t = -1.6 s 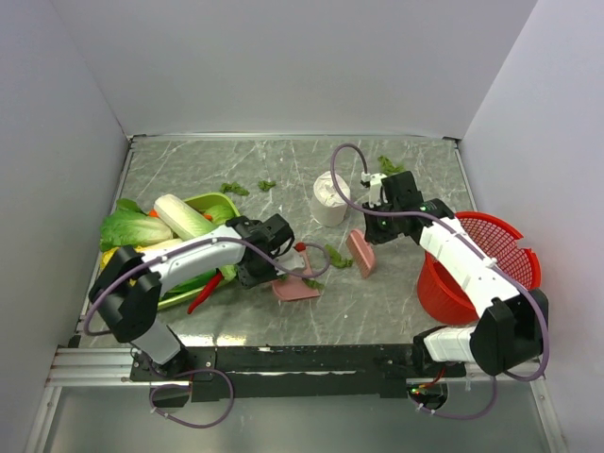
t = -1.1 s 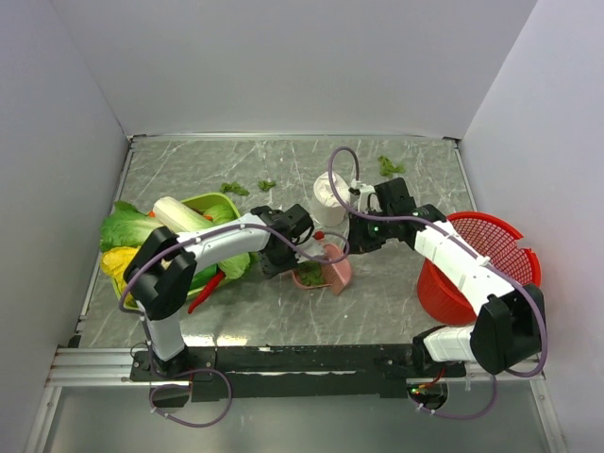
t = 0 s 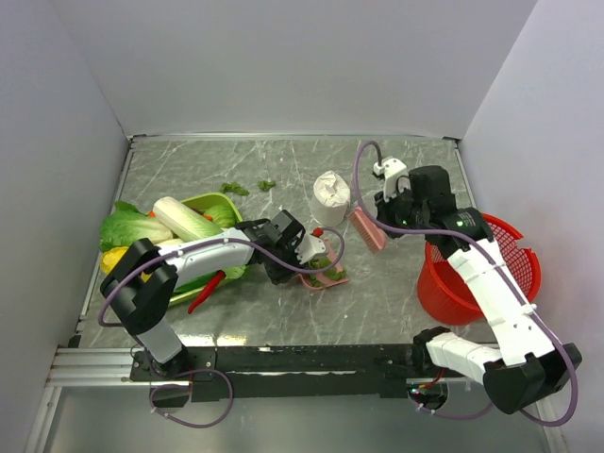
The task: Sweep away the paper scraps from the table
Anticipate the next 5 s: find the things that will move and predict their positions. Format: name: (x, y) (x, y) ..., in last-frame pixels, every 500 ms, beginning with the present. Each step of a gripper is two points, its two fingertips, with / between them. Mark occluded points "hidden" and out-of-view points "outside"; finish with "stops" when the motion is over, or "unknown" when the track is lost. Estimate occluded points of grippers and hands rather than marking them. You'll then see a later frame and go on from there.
pink hand brush: (372, 227) (396, 202) (416, 182) (439, 160) (461, 139) (471, 134) (469, 133) stops
pink dustpan: (320, 267) (323, 268) (327, 268) (343, 251) (378, 216) (413, 195) (433, 190) (455, 191) (477, 194) (493, 199) (492, 207)
green paper scrap: (324, 267) (326, 266) (331, 265) (349, 251) (382, 217) (414, 199) (434, 196) (454, 195) (475, 195) (485, 204) (474, 232)
green paper scrap: (314, 277) (317, 277) (320, 276) (335, 261) (368, 231) (400, 214) (417, 208) (441, 208) (470, 211) (487, 221) (477, 246)
robot's left gripper: (283, 272)/(286, 282) (285, 273)/(289, 283) (291, 275)/(293, 278) (302, 262)/(304, 267) (340, 214)/(341, 219) (369, 215)/(370, 220) (383, 204)/(384, 209) (402, 197)/(403, 202) (435, 195)/(436, 200) (453, 193)/(452, 199) (458, 197)/(455, 201)
robot's right gripper: (377, 222)/(379, 221) (393, 191)/(394, 190) (423, 187)/(425, 186) (448, 163)/(450, 163) (469, 142)/(471, 142) (490, 138)/(493, 138) (485, 138)/(487, 139) (483, 135)/(485, 136) (480, 143)/(482, 144) (486, 143)/(487, 144) (486, 141)/(487, 142)

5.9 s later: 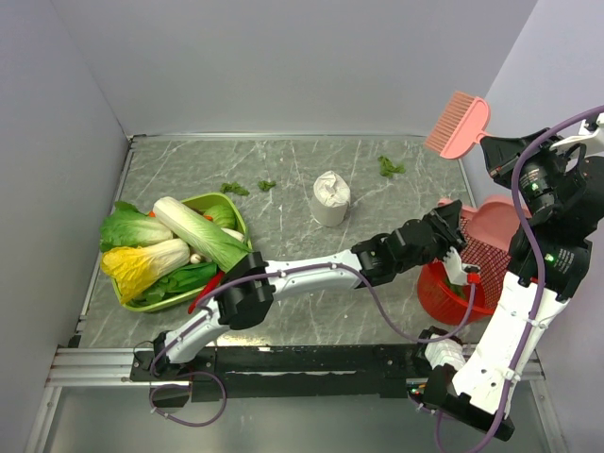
pink hand brush: (465, 129) (473, 105) (424, 93) (343, 115) (266, 128) (248, 140) (241, 157) (240, 173) (248, 187) (262, 185) (264, 169)
pink dustpan: (492, 221) (449, 173) (364, 183) (307, 251) (287, 278) (280, 278) (278, 284) (278, 291) (280, 294) (282, 295) (275, 302)
green paper scrap: (234, 189) (234, 189) (234, 189) (234, 189) (234, 189) (234, 189) (234, 189) (234, 189) hidden (260, 204) (267, 208)
green paper scrap: (266, 185) (266, 185) (266, 185) hidden (266, 185) (266, 185) (266, 185) (266, 185) hidden hidden (278, 190)
robot's left gripper: (459, 207)/(456, 211) (421, 169)/(420, 173) (320, 173)/(321, 179) (270, 251)/(270, 256) (256, 269)/(255, 273) (249, 270)/(248, 275) (239, 274)/(238, 279) (241, 280)/(240, 285) (241, 284)/(240, 290) (242, 287)/(241, 293) (238, 292)/(237, 298)
robot's right gripper: (487, 137)/(488, 138) (497, 119)/(499, 120) (459, 75)/(461, 76) (348, 114)/(349, 113) (275, 132)/(275, 130) (253, 153)/(253, 151) (249, 167)/(249, 166) (246, 180)/(246, 179) (250, 189)/(249, 187) (277, 194)/(276, 192) (266, 173)/(266, 172)

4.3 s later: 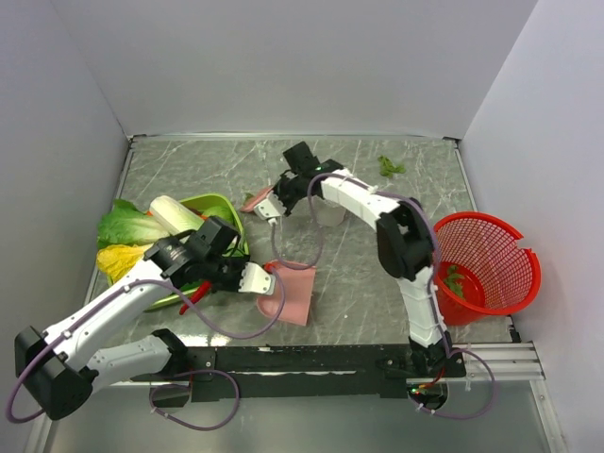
pink hand brush: (262, 196) (261, 159) (272, 192) (273, 188) (279, 217) (304, 224) (307, 232) (297, 216) (292, 220) (346, 242) (352, 232)
pink dustpan: (284, 292) (277, 303) (272, 299) (264, 307) (263, 307) (264, 306) (262, 306) (257, 307) (256, 303) (262, 299) (268, 299)
green paper scrap: (257, 202) (267, 208) (267, 208) (271, 221) (277, 231) (298, 247) (296, 248) (297, 254) (302, 256) (340, 261) (344, 254)
green paper scrap: hidden (278, 190) hidden (289, 215) (293, 226) (322, 235) (332, 245) (339, 252) (341, 257) (341, 284) (342, 284)
robot's left gripper: (246, 281)/(245, 286) (239, 293)/(238, 298) (234, 290)/(233, 296) (227, 298)/(225, 303) (226, 299)/(225, 305) (227, 301)/(226, 306) (229, 295)/(228, 300) (226, 295)/(224, 300) (221, 298)/(221, 303) (226, 297)/(226, 302) (231, 298)/(231, 303)
robot's right gripper: (270, 200)/(269, 198) (267, 164)/(266, 163) (278, 194)/(277, 193) (286, 192)/(285, 190) (286, 217)/(285, 216) (299, 206)/(298, 204) (314, 228)/(314, 227) (315, 221)/(315, 220) (294, 215)/(295, 214) (355, 234)/(356, 233) (360, 231)/(361, 229)

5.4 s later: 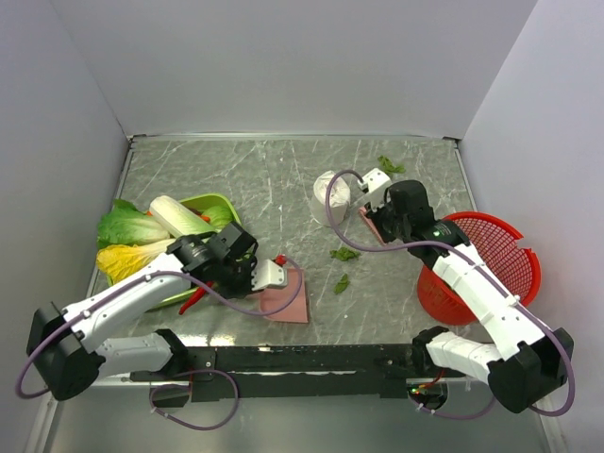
pink hand brush: (376, 225) (374, 235) (350, 245) (334, 246) (365, 247) (348, 268) (346, 257) (358, 271) (330, 277) (344, 246) (395, 189)
pink dustpan: (280, 294) (286, 287) (293, 282) (298, 279) (288, 286) (288, 294) (296, 295) (292, 298) (296, 301) (311, 290) (338, 270)
green paper scrap: (344, 254) (346, 254) (325, 268) (304, 282) (297, 293) (299, 301) (307, 302) (302, 304) (295, 304) (307, 297) (333, 277)
green paper scrap: (342, 284) (342, 284) (342, 284) (342, 284) (342, 284) (324, 299) (324, 303) (323, 302) (298, 302) (309, 290) (334, 269)
robot's left gripper: (244, 291)/(244, 296) (254, 281)/(254, 286) (260, 277)/(260, 281) (266, 274)/(267, 279) (256, 275)/(257, 280) (252, 283)/(252, 288) (264, 287)/(265, 292) (256, 288)/(256, 293) (259, 294)/(259, 299) (273, 290)/(273, 295) (300, 274)/(301, 278)
robot's right gripper: (377, 223)/(379, 222) (377, 229)/(378, 229) (366, 234)/(368, 233) (334, 237)/(336, 237) (371, 233)/(373, 232) (366, 257)/(367, 256) (350, 241)/(351, 241) (374, 259)/(376, 259) (334, 264)/(335, 264) (357, 238)/(358, 237) (410, 184)/(412, 183)

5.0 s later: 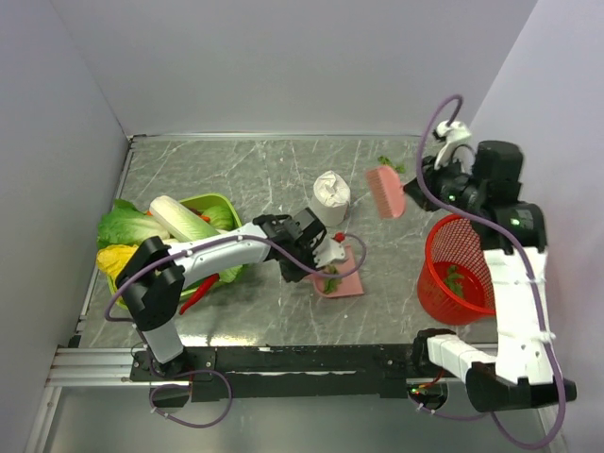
pink hand brush: (391, 191) (436, 176) (460, 164) (466, 145) (470, 133) (466, 136) (466, 137) (465, 137) (463, 134) (464, 107) (419, 124)
pink dustpan: (335, 273) (364, 242) (385, 215) (413, 203) (450, 202) (475, 205) (484, 206) (488, 204) (478, 190) (392, 145) (339, 239)
green paper scrap: (331, 280) (353, 249) (371, 223) (401, 206) (439, 197) (469, 214) (475, 256) (452, 271) (446, 273) stops
green paper scrap: (332, 272) (353, 240) (370, 215) (401, 196) (440, 186) (466, 200) (474, 235) (475, 285) (475, 295) (475, 295) hidden
robot's left gripper: (297, 276)/(298, 281) (315, 260)/(317, 265) (340, 225)/(342, 230) (360, 206)/(361, 212) (401, 196)/(401, 202) (433, 197)/(431, 202) (449, 188)/(446, 192) (455, 185)/(452, 189) (443, 178)/(441, 183) (351, 152)/(351, 157) (302, 240)/(303, 245)
robot's right gripper: (406, 187)/(407, 187) (460, 176)/(462, 176) (475, 167)/(477, 167) (492, 134)/(494, 135) (487, 138)/(489, 138) (486, 141)/(487, 142) (487, 142)/(489, 142) (487, 142)/(488, 143) (485, 141)/(486, 142) (489, 111)/(490, 111) (431, 119)/(432, 119)

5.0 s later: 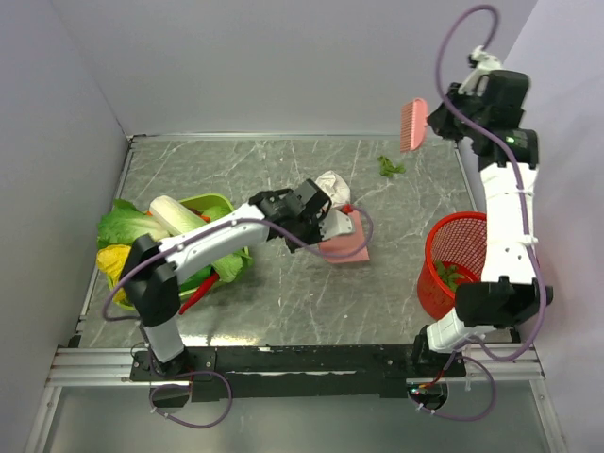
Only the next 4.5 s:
pink hand brush: (419, 124) (411, 145) (411, 154) (404, 155) (398, 161) (389, 170) (380, 199) (363, 258) (357, 269) (352, 280)
pink dustpan: (340, 239) (328, 254) (326, 251) (326, 253) (325, 255) (324, 254) (318, 256) (312, 263) (304, 281) (297, 299)
green paper scrap: (390, 167) (390, 167) (390, 167) (389, 168) (386, 177) (371, 208) (367, 219) (344, 296) (338, 302) (331, 308)
robot's left gripper: (302, 240)/(303, 245) (295, 254)/(296, 259) (287, 255)/(291, 268) (291, 256)/(293, 263) (290, 259)/(292, 265) (289, 257)/(290, 263) (284, 259)/(285, 265) (277, 263)/(278, 269) (257, 260)/(257, 268) (259, 288)/(258, 295)
robot's right gripper: (430, 119)/(432, 119) (415, 134)/(416, 134) (407, 145)/(408, 145) (400, 140)/(401, 139) (390, 170)/(391, 169) (383, 162)/(384, 161) (374, 196)/(374, 195) (366, 245)/(367, 244) (372, 232)/(373, 231) (363, 264)/(364, 263)

